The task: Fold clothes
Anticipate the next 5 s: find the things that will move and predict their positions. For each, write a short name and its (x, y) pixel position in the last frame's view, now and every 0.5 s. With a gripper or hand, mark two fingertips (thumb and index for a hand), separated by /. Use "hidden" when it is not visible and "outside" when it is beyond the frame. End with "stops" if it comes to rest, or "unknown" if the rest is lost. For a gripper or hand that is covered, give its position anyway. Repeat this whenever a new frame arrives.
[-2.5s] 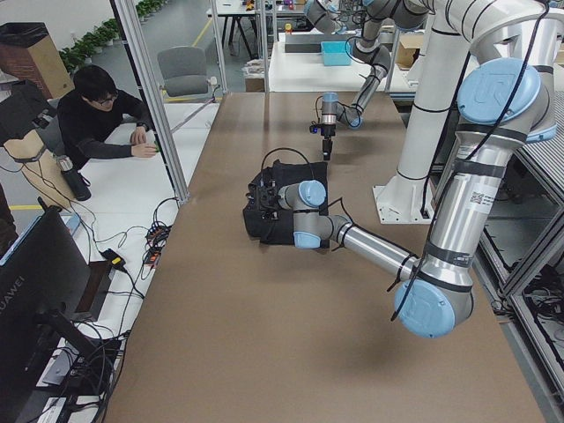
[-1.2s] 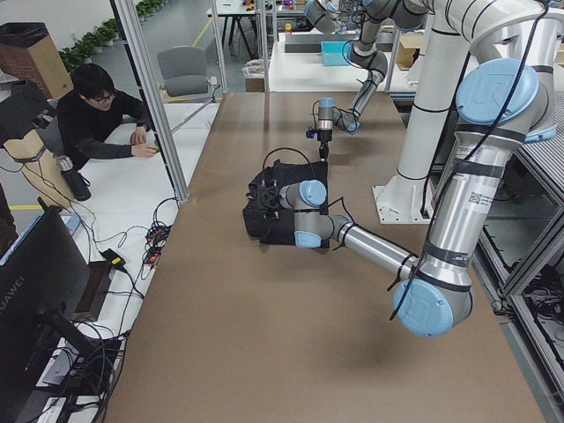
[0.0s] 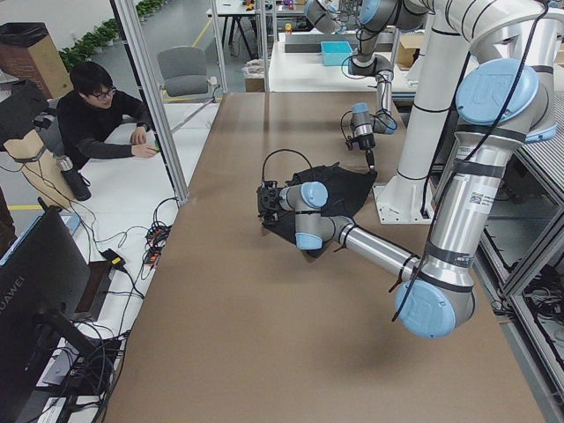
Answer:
black shirt: (316, 204) (316, 204) (316, 204) (316, 204) (316, 204) (316, 204) (315, 203) (314, 202) (312, 201) (300, 201) (289, 205)
left gripper: (265, 226)/(263, 219) (282, 236)/(277, 229) (298, 246)/(292, 239) (309, 253)/(302, 247) (316, 259)/(308, 253) (320, 261)/(312, 256) (314, 256)/(308, 252) (308, 250)/(303, 247) (297, 242)/(295, 240) (264, 224)/(262, 222) (236, 214)/(235, 211)
right gripper: (371, 171)/(374, 171) (349, 160)/(352, 161) (327, 148)/(331, 150) (318, 144)/(322, 147) (316, 144)/(320, 147) (314, 145)/(319, 147) (314, 145)/(318, 147) stops

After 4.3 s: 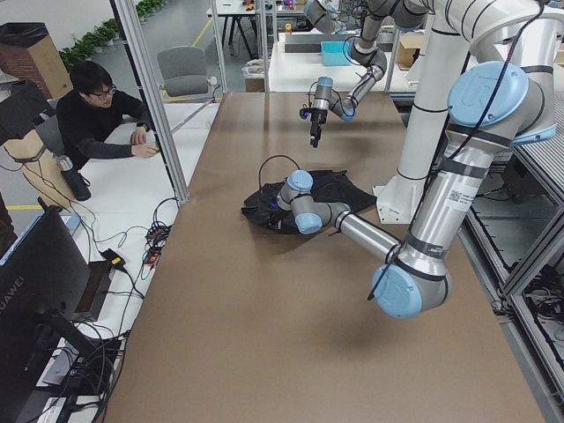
black shirt: (305, 200) (294, 203) (284, 206) stops
left gripper: (276, 228)/(273, 226) (248, 218)/(246, 215) (221, 208)/(220, 204) (210, 203)/(211, 195) stops
right gripper: (312, 145)/(316, 148) (312, 145)/(315, 148) (311, 146)/(314, 149) (314, 154)/(317, 155) (322, 164)/(328, 169) (329, 170)/(337, 178) (333, 174)/(340, 183) (336, 179)/(342, 188) (337, 182)/(344, 190) (338, 184)/(345, 191) (338, 186)/(343, 191)

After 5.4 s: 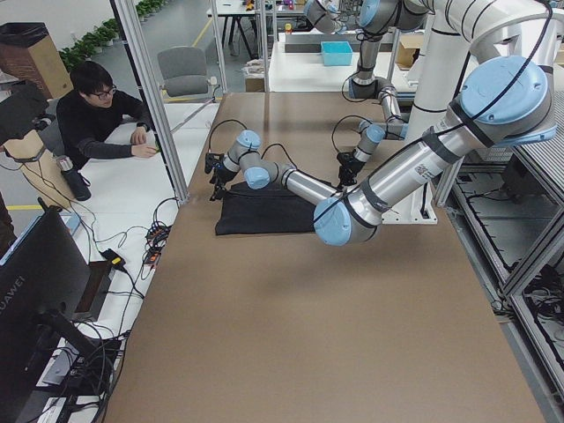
black shirt: (283, 208) (283, 208) (283, 207) (283, 206) (284, 204) (286, 202) (288, 199) stops
left gripper: (211, 200)/(211, 192) (211, 199)/(212, 191) (211, 198)/(212, 190) (211, 197)/(212, 189) (211, 197)/(212, 189) (210, 197)/(211, 190) (209, 197)/(210, 191) (207, 197)/(209, 191) (207, 197)/(209, 191) (206, 199)/(208, 194) (199, 215)/(201, 208)
right gripper: (338, 188)/(341, 190) (335, 186)/(337, 187) (328, 180)/(331, 181) (325, 173)/(328, 173) (328, 163)/(330, 163) (329, 161)/(331, 161) (330, 159)/(332, 159) (329, 158)/(331, 158) (306, 156)/(308, 157) (283, 157)/(285, 159) (259, 170)/(261, 172)

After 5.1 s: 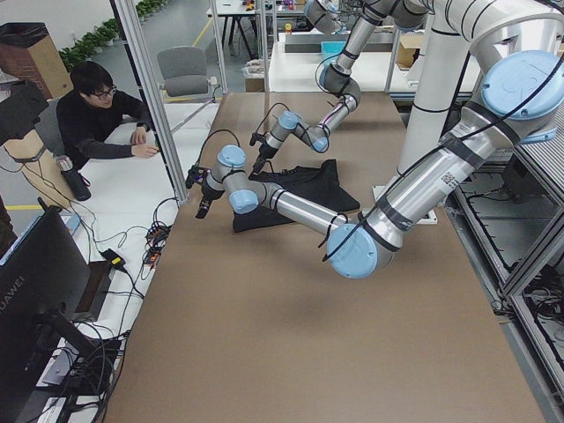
black shirt: (290, 197) (290, 197) (290, 197) (290, 197) (290, 197) (288, 196) (285, 193) (281, 190) (278, 188) stops
right gripper: (253, 173)/(256, 175) (250, 178)/(253, 181) (248, 182)/(250, 186) (246, 183)/(249, 186) (245, 184)/(247, 186) (242, 181)/(244, 183) (239, 174)/(240, 175) (235, 166)/(237, 167) (234, 160)/(236, 161) (235, 154)/(238, 156) (248, 162)/(251, 164)
hand on the right: (132, 143)/(137, 145) (132, 143)/(137, 145) (132, 143)/(137, 145) (132, 143)/(137, 145) (132, 143)/(137, 145) (132, 143)/(137, 145) (132, 143)/(137, 145) (132, 143)/(137, 145) (127, 126)/(128, 129) (118, 99)/(113, 102) (121, 86)/(113, 88)

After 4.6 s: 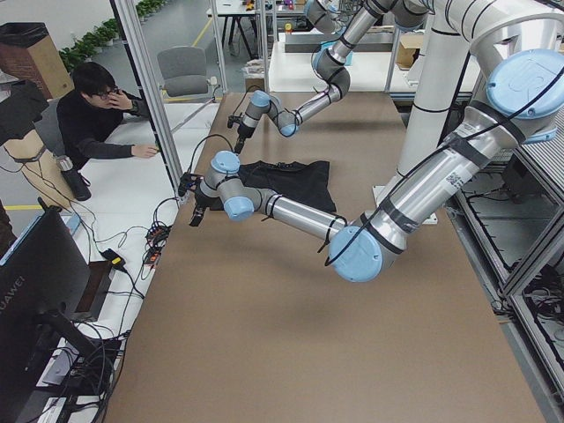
left gripper: (191, 226)/(193, 219) (190, 226)/(192, 219) (190, 225)/(192, 218) (190, 224)/(192, 217) (190, 224)/(192, 217) (191, 223)/(193, 217) (191, 222)/(193, 216) (191, 219)/(193, 213) (192, 217)/(193, 211) stops
right gripper: (235, 152)/(238, 154) (253, 166)/(256, 168) (264, 168)/(266, 169) (272, 169)/(275, 170) (271, 163)/(275, 165) (283, 162)/(287, 165) (293, 163)/(298, 167) (299, 167)/(303, 170) (303, 164)/(307, 166) (307, 161)/(312, 162) (309, 161)/(314, 163)
hand on the right: (115, 91)/(108, 94) (122, 85)/(115, 85) (120, 85)/(114, 79) (118, 84)/(113, 73) (117, 80)/(110, 67) (118, 84)/(113, 73) (119, 85)/(115, 76) (121, 81)/(115, 70) (122, 83)/(117, 72) stops

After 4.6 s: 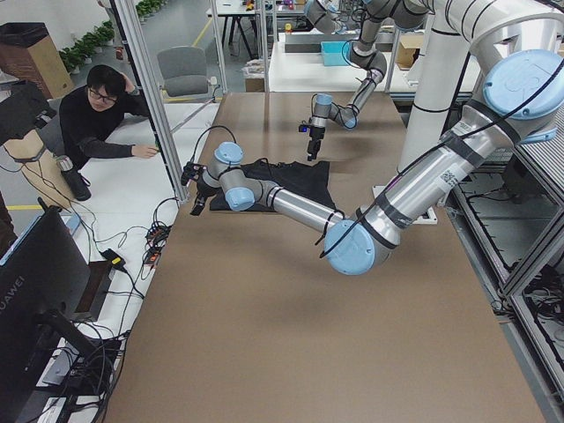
left gripper: (192, 215)/(194, 209) (193, 215)/(195, 209) (194, 214)/(195, 208) (206, 206)/(208, 200) (226, 192)/(227, 186) (260, 194)/(259, 188) (300, 201)/(296, 196) (328, 207)/(323, 203) (333, 211)/(327, 207) (337, 214)/(330, 210) (337, 215)/(331, 211)
hand on the right: (124, 85)/(120, 75) (124, 85)/(120, 75) (124, 85)/(121, 75) (124, 85)/(120, 75) (123, 85)/(119, 74) (123, 87)/(118, 78) (123, 90)/(117, 84) (122, 91)/(116, 88) (119, 89)/(113, 90) stops

